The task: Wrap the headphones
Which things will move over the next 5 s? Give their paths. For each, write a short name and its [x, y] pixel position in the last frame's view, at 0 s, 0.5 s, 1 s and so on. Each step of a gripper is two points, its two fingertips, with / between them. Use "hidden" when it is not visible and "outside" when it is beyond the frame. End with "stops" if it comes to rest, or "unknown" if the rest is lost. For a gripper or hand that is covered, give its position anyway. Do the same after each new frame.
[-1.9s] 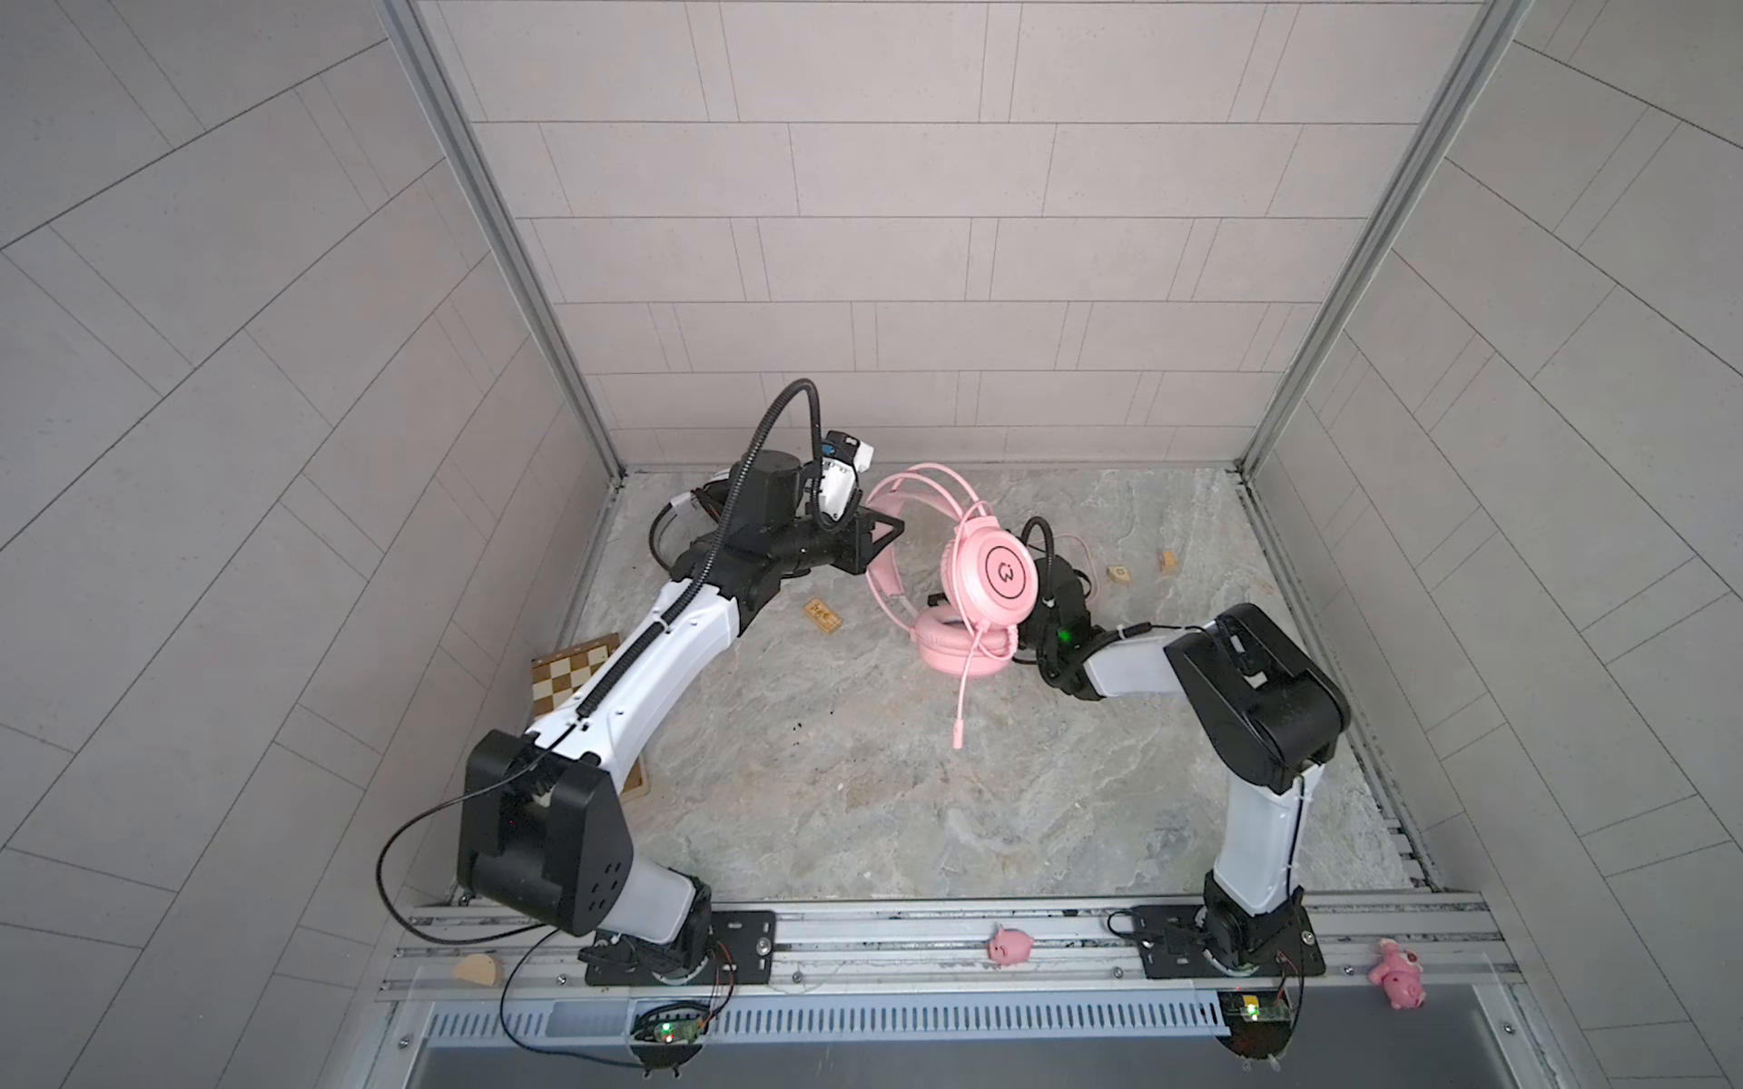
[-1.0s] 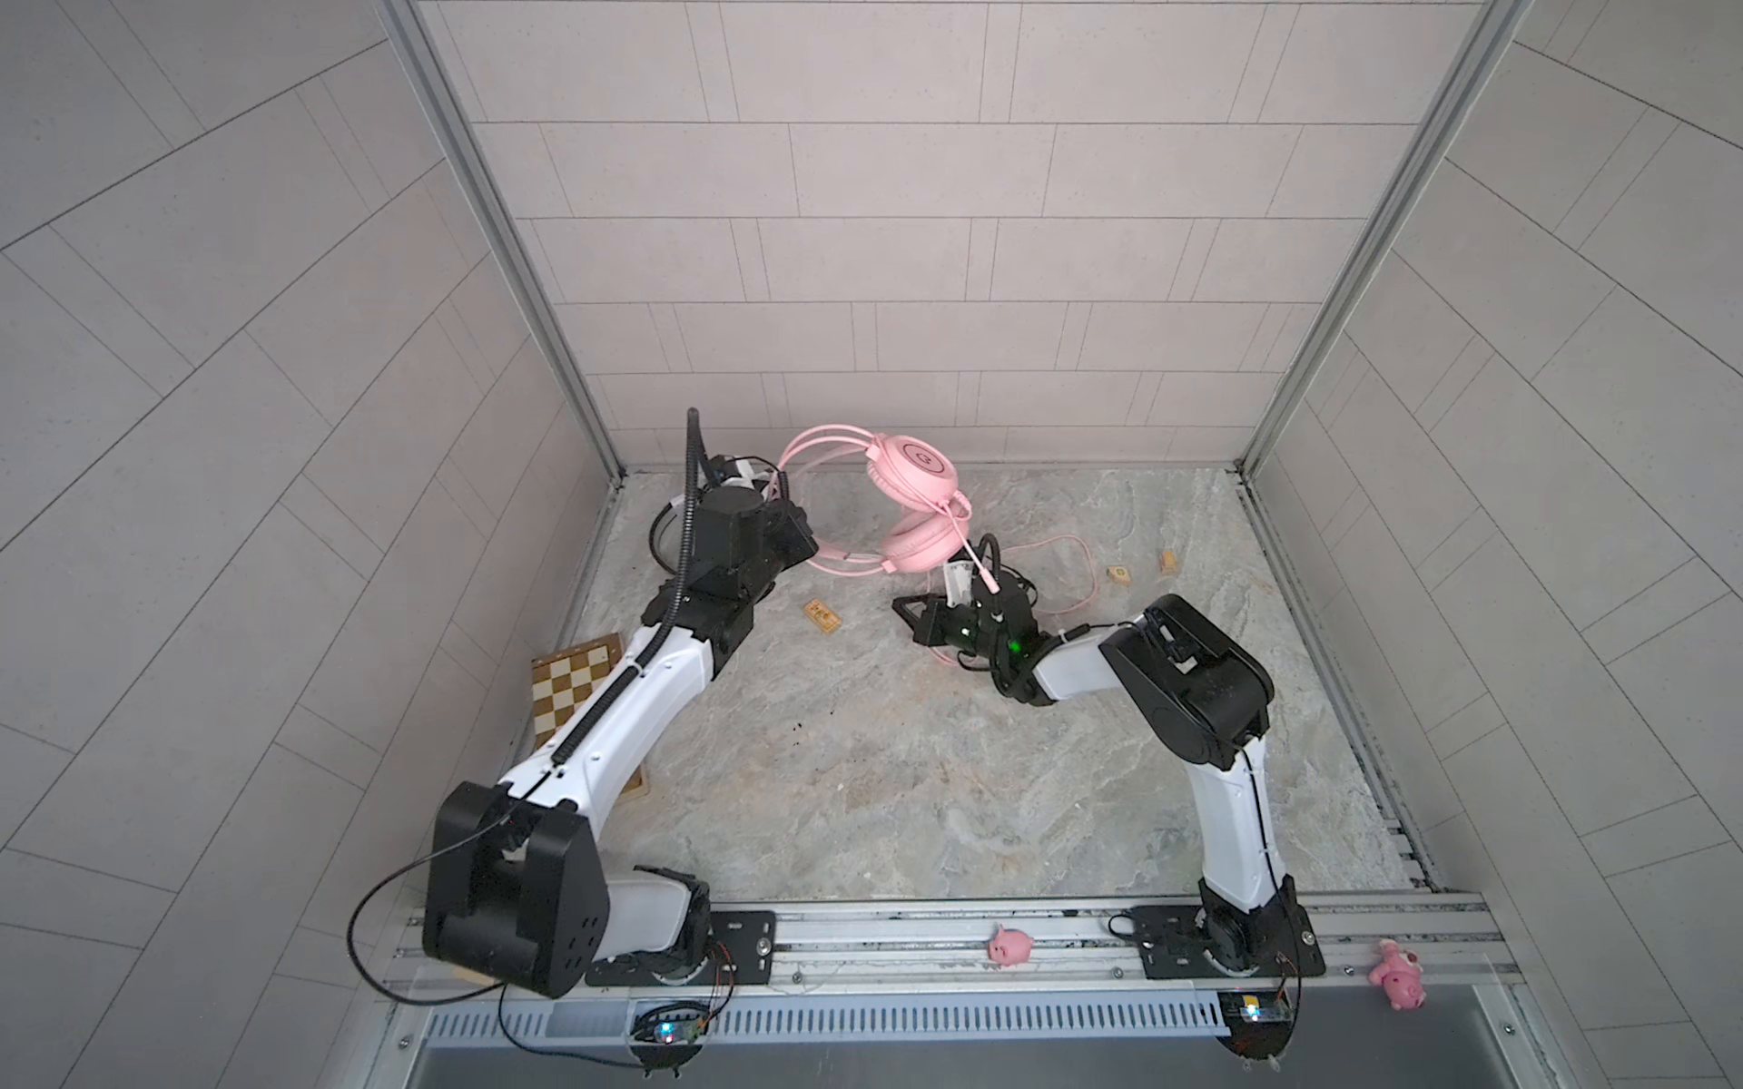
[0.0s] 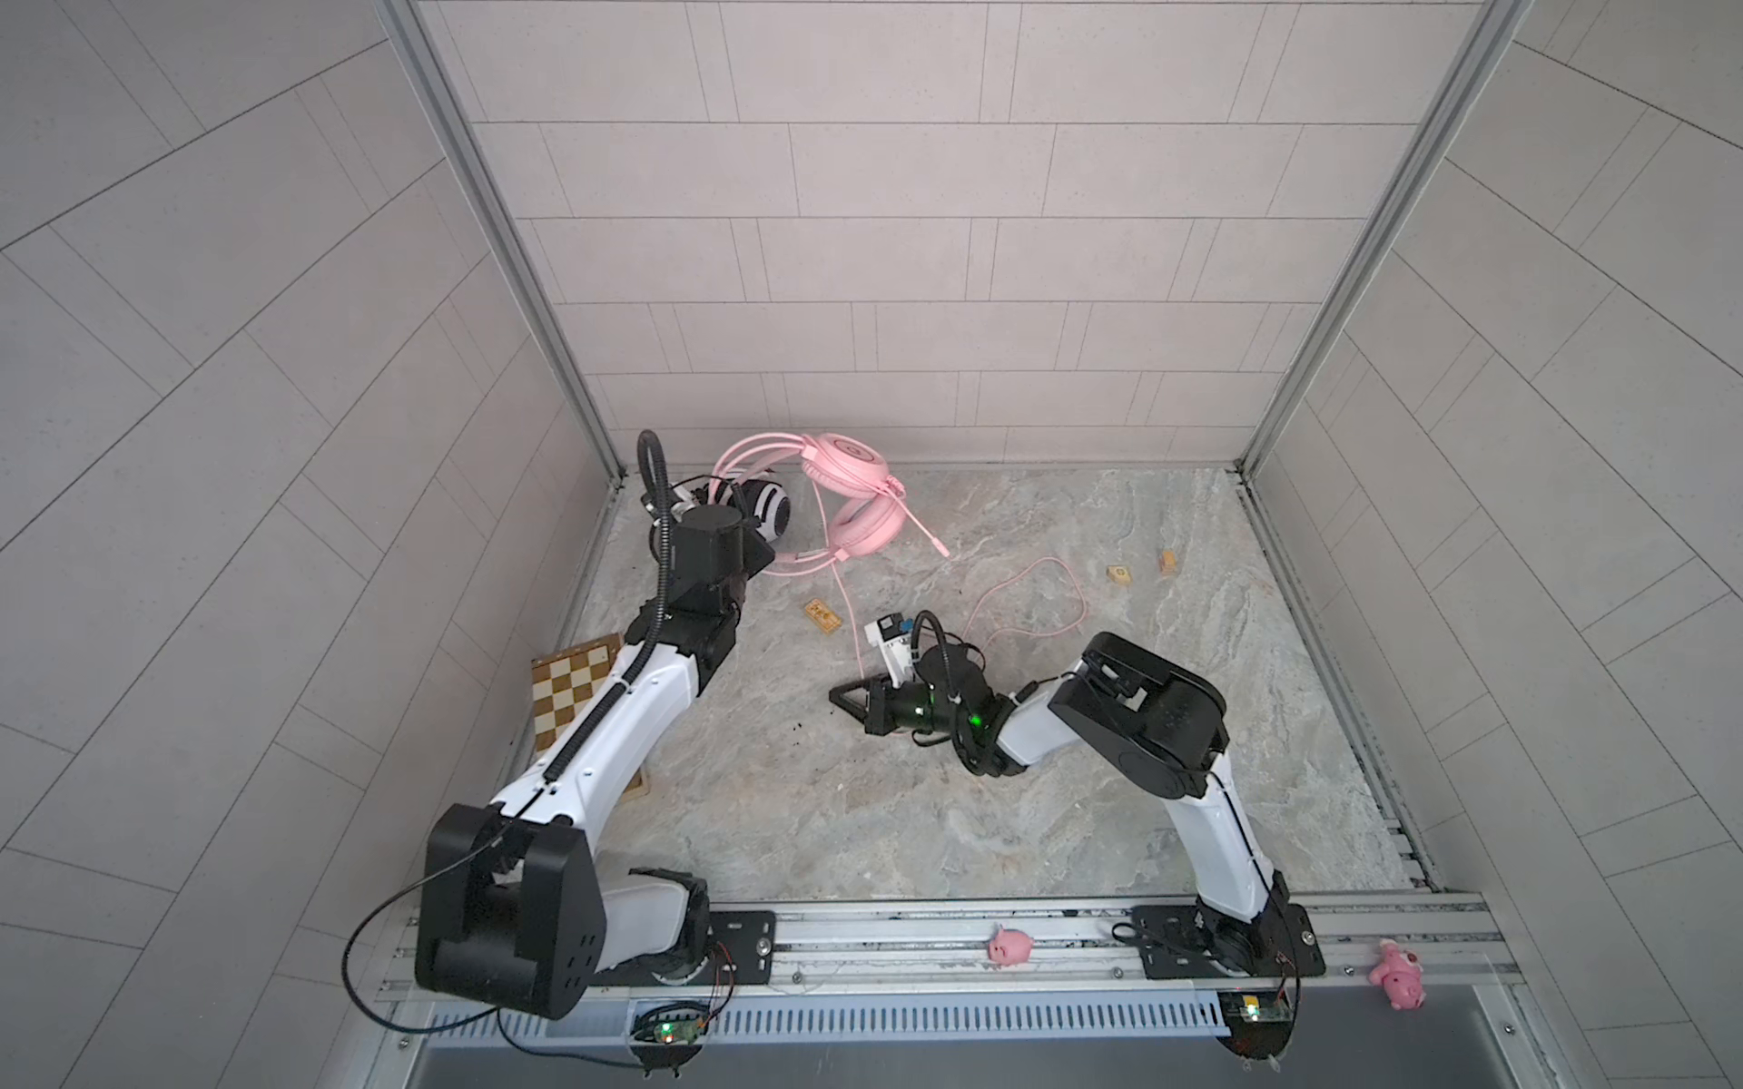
pink wired headphones: [828, 501] [790, 493] [788, 497] [842, 522] [915, 565] [958, 590] [965, 597] [969, 604] [970, 604] [964, 585] [957, 572]
left gripper: [760, 542]/[760, 553] [725, 539]/[725, 550] [725, 540]/[725, 551] [776, 546]/[777, 557] [847, 548]/[849, 559] [890, 543]/[890, 553] [900, 535]/[897, 546] [903, 534]/[900, 544] [909, 528]/[906, 539] [902, 517]/[899, 528] [897, 508]/[894, 519]
right gripper: [828, 692]/[828, 700] [826, 718]/[826, 726] [824, 717]/[824, 725] [860, 617]/[860, 625] [945, 548]/[944, 556] [1000, 519]/[997, 527] [1002, 513]/[999, 521] [995, 502]/[992, 510] [995, 519]/[993, 527] [983, 544]/[983, 552] [963, 549]/[963, 557]

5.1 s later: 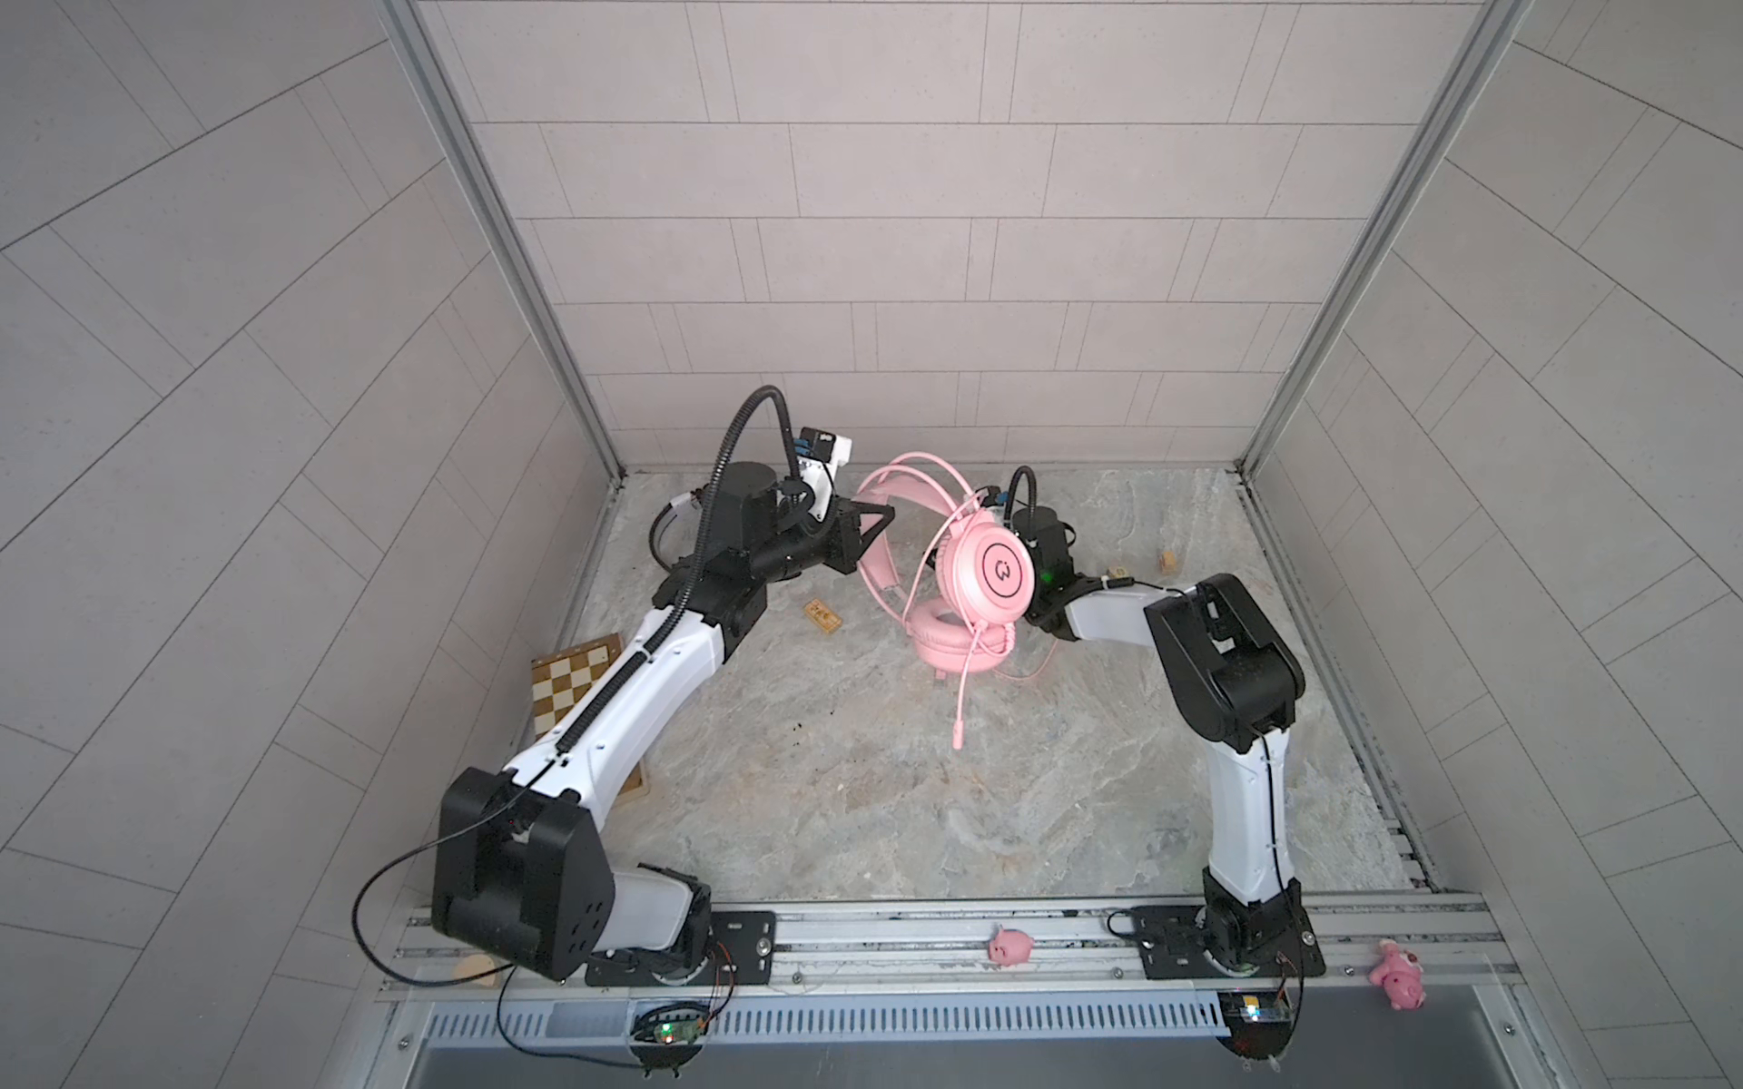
pink wired headphones: [956, 569] [942, 544] [892, 507] [859, 503] [857, 517] [889, 544] [919, 564] [944, 577] [956, 584] stops
left gripper: [896, 506]/[893, 517] [869, 504]/[866, 515] [808, 518]/[808, 529] [782, 535]/[782, 546] [786, 546]/[786, 557] [824, 551]/[826, 562] [860, 549]/[861, 560] [888, 545]/[888, 556] stops
right gripper: [959, 550]/[959, 558] [942, 604]/[942, 613] [881, 666]/[881, 675] [849, 709]/[849, 717] [879, 691]/[878, 699] [944, 621]/[941, 630] [963, 578]/[960, 587] [951, 556]/[948, 565] [949, 553]/[946, 561] [990, 558]/[987, 566] [1013, 528]/[1008, 535]

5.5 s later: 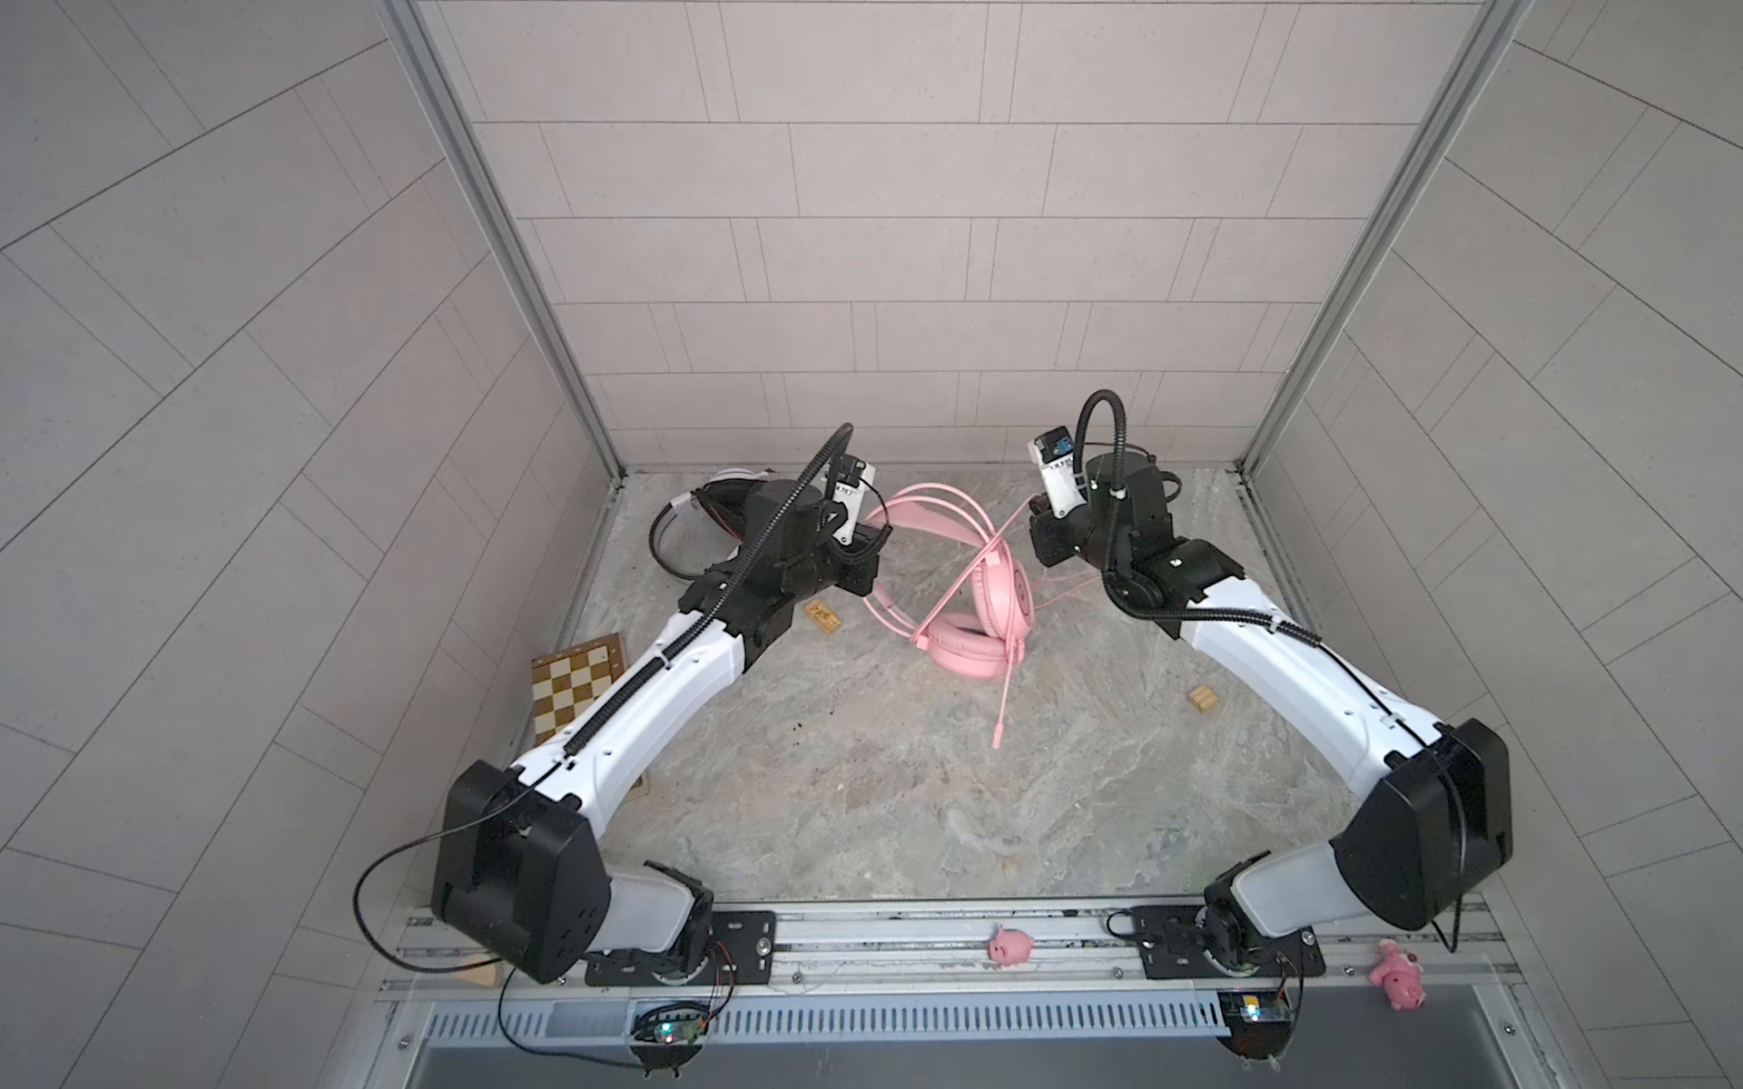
pink wired headphones: [961, 594] [969, 592] [977, 571] [984, 546] [984, 524] [967, 489] [934, 426] [894, 371] [896, 399] [934, 466] [946, 547]
left gripper: [890, 528]/[888, 539] [898, 524]/[895, 535] [908, 506]/[905, 517] [913, 490]/[910, 500] [910, 476]/[907, 487] [894, 454]/[892, 466] [854, 433]/[853, 446] [817, 416]/[817, 428] [842, 429]/[845, 439] [892, 459]/[897, 468] [901, 509]/[903, 519]
right gripper: [1035, 498]/[1029, 504] [999, 515]/[996, 523] [963, 508]/[960, 516] [946, 514]/[944, 522] [964, 541]/[964, 549] [968, 568]/[968, 576] [951, 606]/[951, 615] [932, 652]/[932, 660] [954, 654]/[951, 662] [1005, 603]/[1000, 610] [1059, 525]/[1054, 532]

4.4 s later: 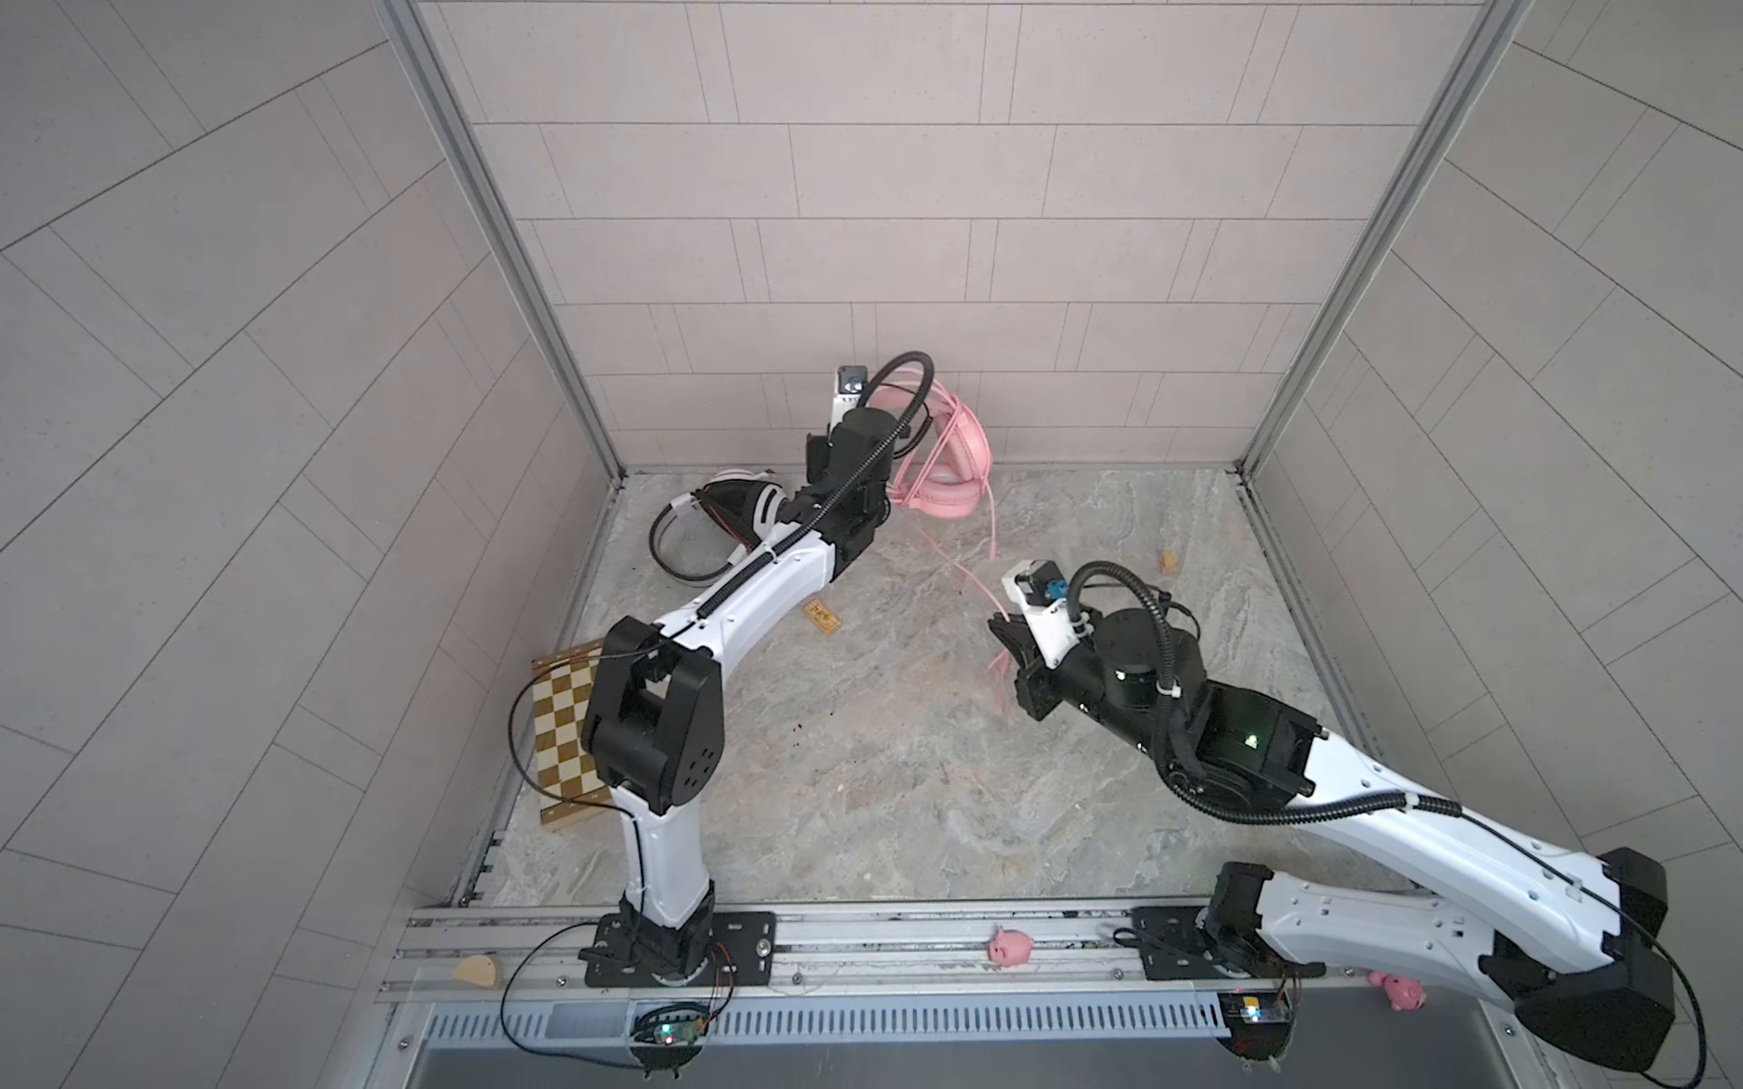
pink wired headphones: [931, 449] [944, 531] [955, 595] [966, 591] [977, 586] [985, 582] [983, 577] [972, 554] [960, 531] [948, 506] [905, 490]
left gripper: [890, 449]/[896, 457] [900, 499]/[902, 509] [909, 537]/[908, 548] [917, 526]/[916, 537] [925, 515]/[923, 526] [931, 505]/[929, 516] [931, 501]/[929, 512] [920, 487]/[917, 498] [898, 481]/[896, 492] [874, 476]/[871, 487] [823, 508]/[823, 519]
right gripper: [994, 618]/[989, 626] [1049, 541]/[1043, 548] [1088, 483]/[1082, 488] [1066, 501]/[1062, 507] [1044, 519]/[1041, 527] [1022, 535]/[1019, 543] [997, 539]/[994, 547] [972, 555]/[971, 563] [935, 585]/[935, 593] [896, 618]/[896, 626] [850, 680]/[850, 688]

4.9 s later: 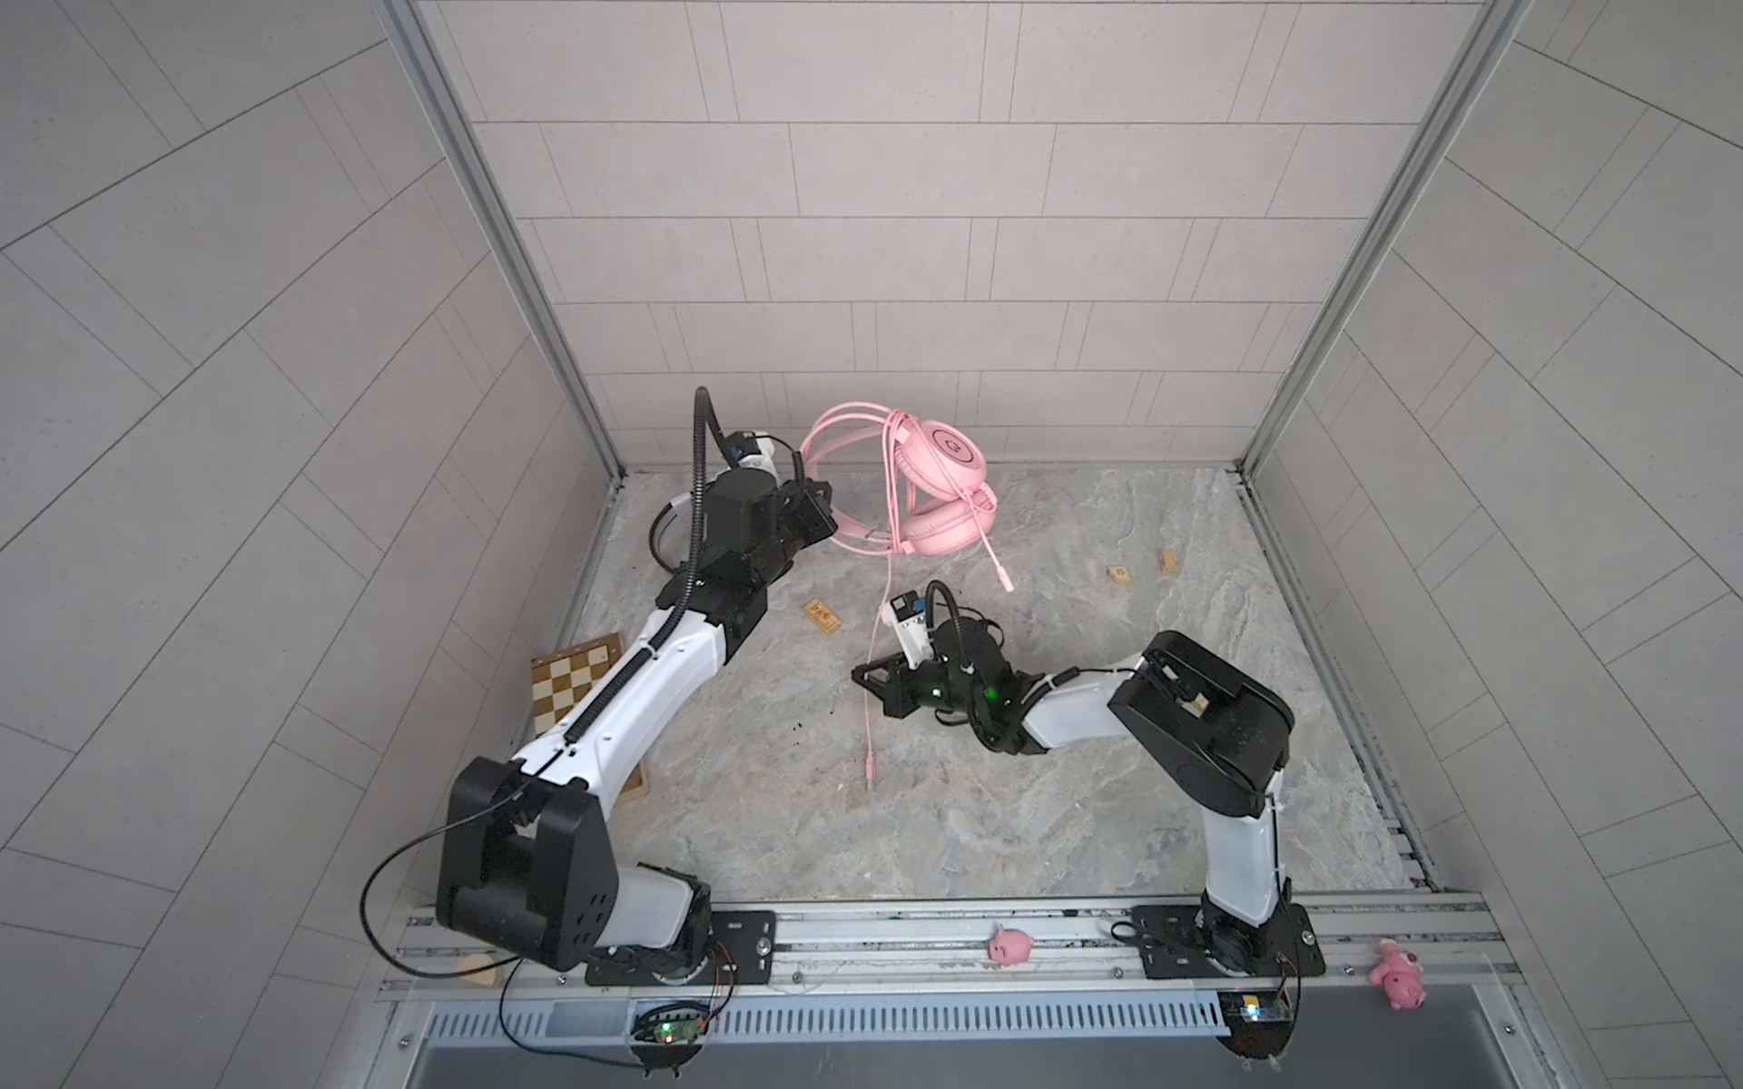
pink wired headphones: [915, 487] [863, 501] [865, 518] [881, 535] [925, 564] [959, 599] [960, 626] [968, 636] [970, 651] [964, 672] [958, 690]
left gripper: [831, 504]/[831, 515] [794, 526]/[794, 537] [803, 536]/[804, 547] [823, 542]/[825, 553] [874, 544]/[876, 555] [911, 550]/[911, 561] [917, 549]/[917, 560] [927, 545]/[924, 556] [929, 555]/[928, 566] [930, 575]/[933, 584] [932, 592]/[937, 600]
right gripper: [853, 670]/[853, 678] [839, 722]/[839, 730] [883, 698]/[882, 706] [941, 654]/[939, 663] [974, 606]/[972, 615] [1006, 573]/[1001, 581] [1033, 552]/[1030, 560] [1042, 532]/[1036, 543] [1038, 525]/[1033, 536] [997, 539]/[995, 548] [963, 552]/[963, 560]

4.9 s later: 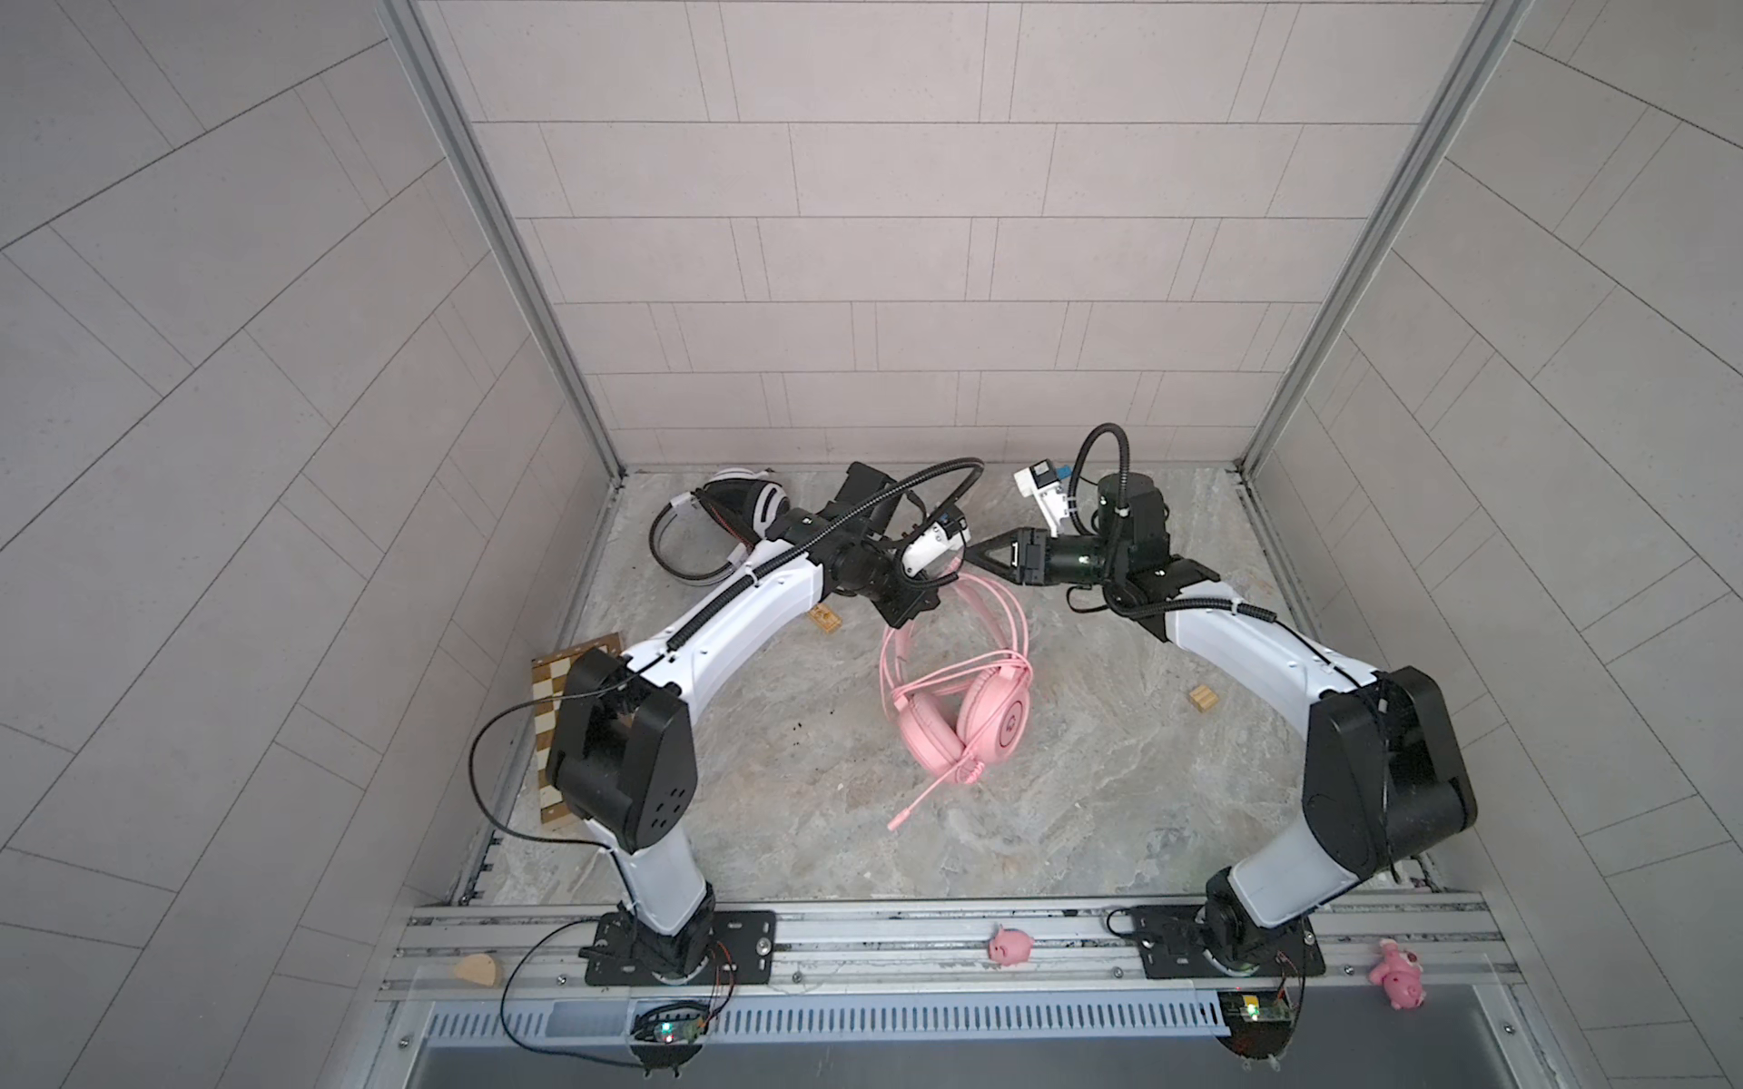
pink wired headphones: [959, 689] [955, 695] [949, 697] [950, 701] [959, 708] [958, 710] [955, 718] [950, 716] [950, 716] [948, 711] [926, 664]
left gripper: [931, 591]/[937, 599] [933, 595]/[939, 603] [930, 596]/[936, 604] [930, 601]/[936, 609] [937, 607]/[942, 615] [938, 609]/[943, 617] [942, 615]/[947, 623] [940, 613]/[945, 621] [940, 613]/[945, 621] [934, 610]/[940, 618] [896, 574]/[901, 583]
right gripper: [964, 550]/[964, 558] [956, 558]/[956, 566] [945, 564]/[945, 572] [943, 563]/[943, 571] [954, 562]/[954, 570] [956, 571]/[956, 579] [958, 579]/[958, 588] [958, 577]/[958, 585] [967, 574]/[967, 582] [986, 547]/[986, 555] [1021, 577]/[1021, 585]

